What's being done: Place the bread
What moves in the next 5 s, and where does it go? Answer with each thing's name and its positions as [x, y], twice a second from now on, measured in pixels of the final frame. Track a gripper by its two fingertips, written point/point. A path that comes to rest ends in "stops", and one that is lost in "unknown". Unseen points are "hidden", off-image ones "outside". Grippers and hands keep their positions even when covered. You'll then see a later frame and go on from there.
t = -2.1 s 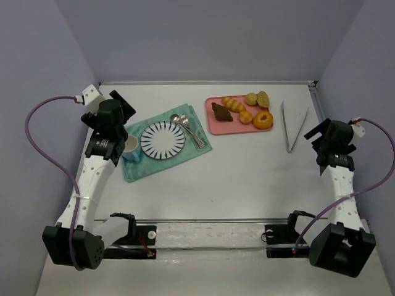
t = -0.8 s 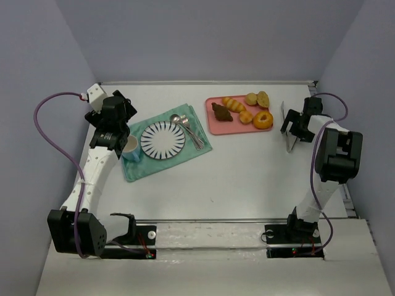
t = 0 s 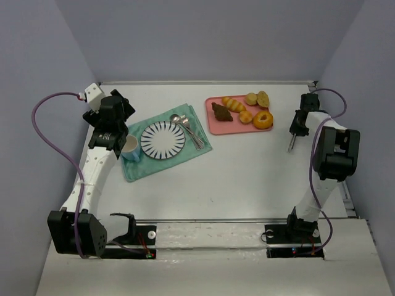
metal tongs: [296, 128] [263, 108] [242, 115] [235, 116] [230, 119] [220, 109] [188, 127] [175, 141] [179, 116] [231, 94] [245, 101]
dark brown croissant: [222, 113] [222, 113] [221, 113] [219, 115] [218, 116] [206, 104] [175, 126] [167, 142] stops
robot's right gripper: [294, 133]/[297, 134] [257, 119]/[262, 118] [242, 120]/[254, 115] [236, 122]/[247, 116] [234, 127]/[237, 125] [226, 117]/[230, 115] [183, 146]/[185, 143] [179, 147]/[187, 140] [181, 124]/[192, 118] [229, 97]/[240, 91] [248, 109]/[256, 102]

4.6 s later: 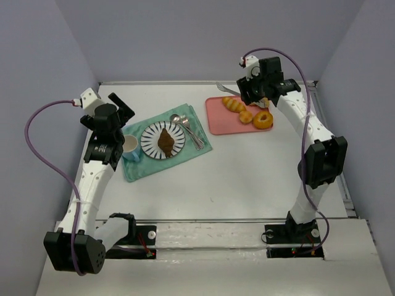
metal tongs: [241, 94] [246, 102] [246, 102] [224, 101] [195, 119] [187, 132] [183, 137] [183, 124] [199, 104] [230, 112] [248, 117]
long striped bread roll: [233, 105] [234, 104] [231, 98] [208, 97] [180, 118] [173, 131] [167, 134] stops
robot's right gripper: [240, 99]/[250, 93] [248, 111]/[256, 105] [250, 111]/[255, 108] [227, 100]/[232, 95] [200, 125]/[204, 120] [190, 139]/[193, 134] [186, 142]/[193, 132] [185, 134]/[193, 124] [210, 109]/[223, 104] [247, 121]/[260, 120] [247, 125]/[259, 124]

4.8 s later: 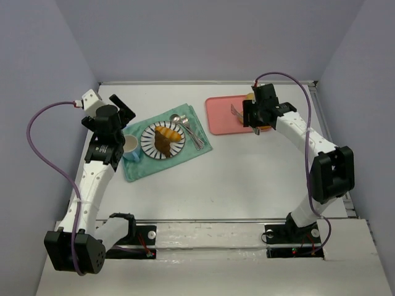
metal tongs: [248, 117] [248, 117] [248, 117] [183, 125] [173, 130] [168, 127] [164, 121] [162, 113] [274, 83] [283, 100] [292, 117]
small round golden bun: [245, 117] [242, 113] [238, 110] [161, 120] [151, 127] [148, 131] [148, 133] stops
robot's right gripper: [246, 123]/[259, 122] [249, 126]/[259, 125] [251, 127]/[255, 127] [191, 130]/[194, 126] [170, 133]/[172, 130] [173, 143]/[177, 137] [170, 138]/[176, 130] [165, 121]/[172, 113] [266, 89]/[276, 90] [294, 118]/[304, 123] [291, 121]/[308, 130]

